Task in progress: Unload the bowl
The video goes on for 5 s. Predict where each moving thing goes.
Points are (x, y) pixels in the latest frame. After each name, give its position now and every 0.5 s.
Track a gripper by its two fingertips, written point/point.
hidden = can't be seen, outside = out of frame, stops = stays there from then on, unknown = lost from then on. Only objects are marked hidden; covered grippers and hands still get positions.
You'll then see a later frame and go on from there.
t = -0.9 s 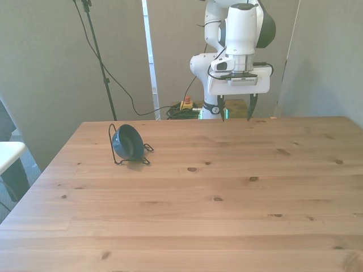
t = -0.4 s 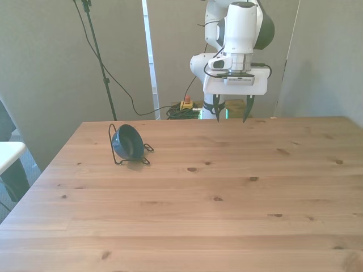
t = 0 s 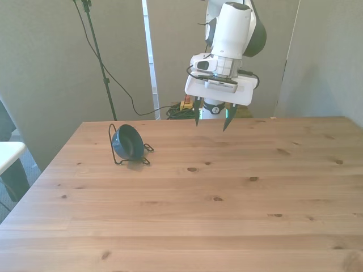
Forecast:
gripper: (198, 123)/(222, 128) (172, 122)/(196, 131) (151, 116)/(174, 127) (142, 115)/(163, 129) (133, 115)/(152, 131) (121, 119)/(140, 137) (119, 122)/(137, 140) (116, 123)/(134, 141) (116, 125)/(130, 140) (116, 129)/(124, 138) (117, 128)/(118, 130)

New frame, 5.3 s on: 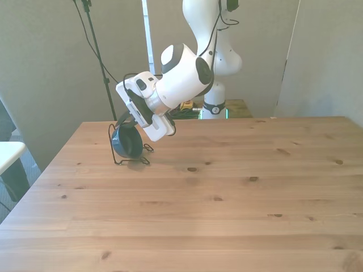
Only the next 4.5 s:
blue bowl: (127, 141) (131, 139) (150, 141) (184, 146) (203, 152) (221, 159) (234, 162) (234, 166) stops
gripper: (118, 127)/(118, 127) (119, 120)/(119, 120) (148, 125)/(148, 125) (173, 130)/(173, 130) (187, 140)/(187, 140) (201, 151)/(201, 151) (214, 157)/(214, 157) (214, 166)/(214, 166) (212, 166)/(214, 166) (202, 150)/(224, 150)

